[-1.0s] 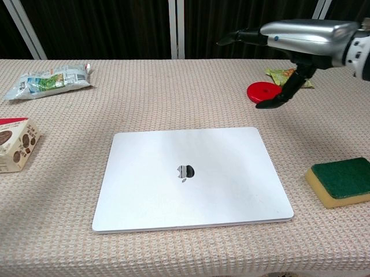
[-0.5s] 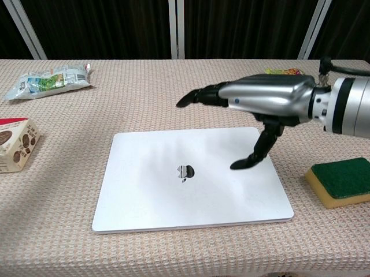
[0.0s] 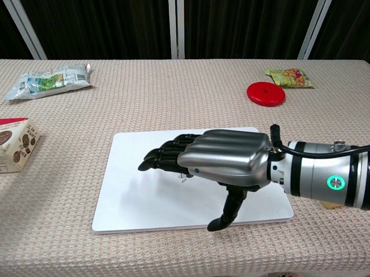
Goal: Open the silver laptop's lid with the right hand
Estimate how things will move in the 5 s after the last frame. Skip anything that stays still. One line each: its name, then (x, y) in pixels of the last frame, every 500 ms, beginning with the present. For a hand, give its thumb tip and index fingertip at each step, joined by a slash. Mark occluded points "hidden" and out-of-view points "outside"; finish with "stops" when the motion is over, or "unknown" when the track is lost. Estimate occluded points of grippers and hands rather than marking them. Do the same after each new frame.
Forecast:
silver laptop: (191, 179) (191, 179) (182, 159) (178, 138) (176, 120) (173, 112) (172, 110) (172, 110) (172, 114) (173, 115) (174, 107)
left robot hand: outside outside outside outside (10, 180)/(21, 119) (60, 173)/(84, 114) (90, 171)/(116, 117) (105, 172)/(131, 121) (110, 177)/(138, 132) (109, 179)/(137, 137) (112, 178)/(138, 139)
right robot hand: (208, 229)/(138, 168) (196, 232)/(132, 173) (180, 199)/(131, 158) (177, 164)/(138, 133) (172, 127)/(140, 103) (169, 111)/(138, 86) (167, 107)/(138, 82) (167, 105)/(138, 80) (168, 103)/(140, 76) (168, 97)/(144, 71) (172, 76)/(151, 51)

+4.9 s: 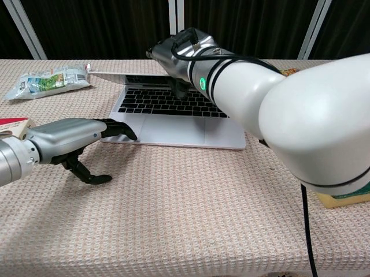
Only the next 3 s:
silver laptop: (173, 111) (175, 92) (177, 83) (179, 75) (180, 69) stops
left robot hand: (112, 178)/(138, 139) (112, 178)/(139, 139) (111, 170)/(138, 138) (111, 169)/(138, 138) (109, 168)/(137, 137) (106, 168)/(134, 137) (104, 160)/(132, 126)
right robot hand: (169, 82)/(147, 57) (184, 54)/(166, 29) (187, 38)/(172, 14) (199, 21)/(183, 5) (210, 5)/(195, 0) outside outside

